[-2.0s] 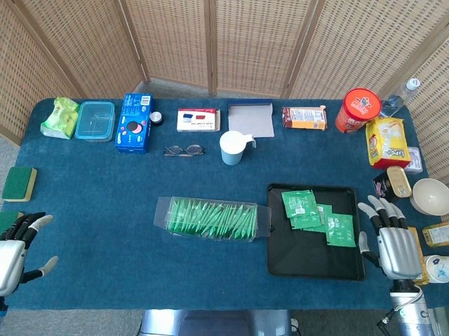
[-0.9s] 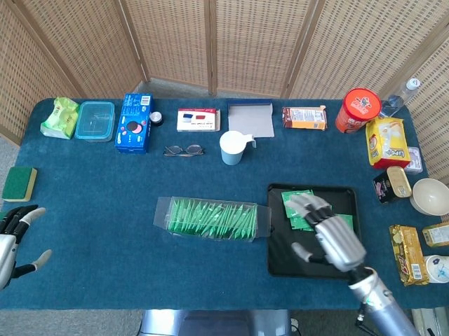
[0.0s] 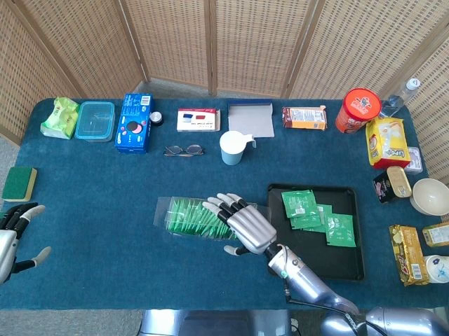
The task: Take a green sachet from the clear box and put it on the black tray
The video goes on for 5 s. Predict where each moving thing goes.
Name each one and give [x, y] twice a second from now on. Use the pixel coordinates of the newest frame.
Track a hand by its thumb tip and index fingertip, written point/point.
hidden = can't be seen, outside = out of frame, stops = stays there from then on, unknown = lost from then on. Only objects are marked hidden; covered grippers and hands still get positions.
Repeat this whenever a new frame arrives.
clear plastic box of sachets: [212, 218] [212, 218] [213, 218] [213, 216] [218, 215] [218, 209] [218, 206] stops
right robot hand: [225, 248]/[203, 204] [223, 225]/[205, 192] [234, 203]/[218, 180] [236, 195]/[230, 193] [239, 188]/[234, 190] [243, 181]/[234, 169] [246, 181]/[237, 162] [241, 200]/[229, 171] [238, 221]/[221, 194] [241, 225]/[221, 203] [240, 224]/[220, 206]

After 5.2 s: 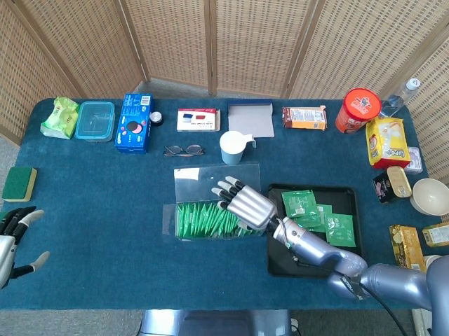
green sachet: [234, 219] [231, 219] [230, 219] [228, 219] [227, 218] [227, 218] [228, 216] [241, 210] [268, 205] [298, 208] [311, 229]
right robot hand: [239, 223]/[219, 207] [236, 223]/[215, 207] [235, 223]/[214, 205] [231, 218]/[214, 205] [229, 215]/[215, 206] [228, 215]/[217, 208] [228, 213]/[219, 206] [239, 207]/[233, 201] [269, 203]/[266, 197] [304, 206]/[300, 196] [329, 211]/[322, 187]

